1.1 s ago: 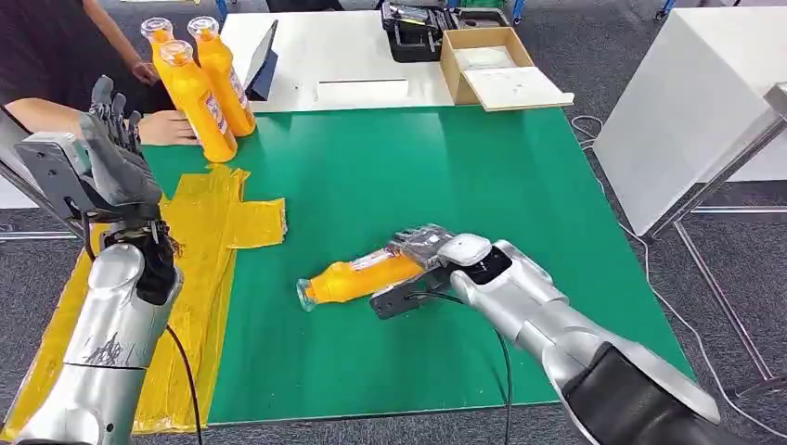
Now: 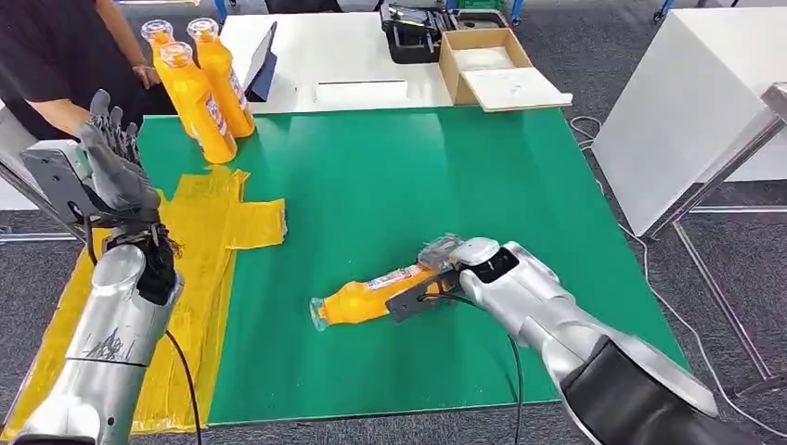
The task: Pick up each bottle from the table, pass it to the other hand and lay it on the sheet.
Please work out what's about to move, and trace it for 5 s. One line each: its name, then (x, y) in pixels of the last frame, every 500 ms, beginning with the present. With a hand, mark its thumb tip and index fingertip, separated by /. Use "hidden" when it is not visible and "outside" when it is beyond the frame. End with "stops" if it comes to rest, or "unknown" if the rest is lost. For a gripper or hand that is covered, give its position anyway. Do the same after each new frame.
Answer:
orange detergent bottle: (387, 293) (359, 176) (382, 138) (371, 133) (348, 132) (320, 142) (295, 154) (280, 163) (280, 165) (264, 160) (123, 118)
left robot hand: (86, 128)/(101, 92) (120, 137)/(128, 108) (220, 157)/(190, 123) (285, 156)/(240, 126) (336, 149)/(284, 126) (338, 146)/(280, 123) (325, 146)/(268, 120) (307, 149)/(267, 116) (307, 150)/(269, 124) (299, 149)/(256, 120) (154, 98)/(98, 84)
right robot hand: (424, 300)/(418, 256) (400, 224)/(404, 165) (405, 203)/(426, 143) (394, 198)/(414, 141) (378, 193)/(391, 138) (355, 200)/(365, 143) (333, 209)/(340, 149) (322, 218)/(327, 157) (322, 219)/(327, 160) (301, 231)/(311, 167) (322, 225)/(337, 161)

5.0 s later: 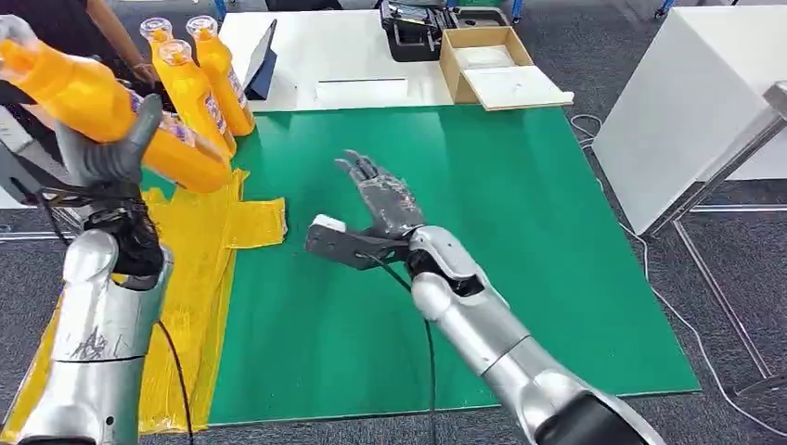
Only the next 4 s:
orange detergent bottle: (123, 118) (168, 125) (205, 159) (231, 232) (221, 261) (224, 267) (234, 248) (231, 258) (227, 263)
left robot hand: (154, 98)/(98, 84) (204, 138)/(141, 100) (240, 189)/(194, 135) (255, 254)/(264, 199) (246, 283)/(261, 232) (246, 289)/(262, 238) (250, 278)/(264, 227) (197, 181)/(206, 136) (188, 104)/(204, 61)
right robot hand: (322, 225)/(337, 161) (396, 200)/(415, 136) (453, 188)/(473, 119) (483, 193)/(502, 116) (483, 210)/(497, 125) (484, 219)/(499, 133) (482, 226)/(494, 140) (489, 197)/(498, 119) (495, 154)/(492, 84)
human hand on the left: outside outside outside outside outside outside (82, 157)/(86, 171) (92, 166)/(96, 180) (138, 208)/(131, 233)

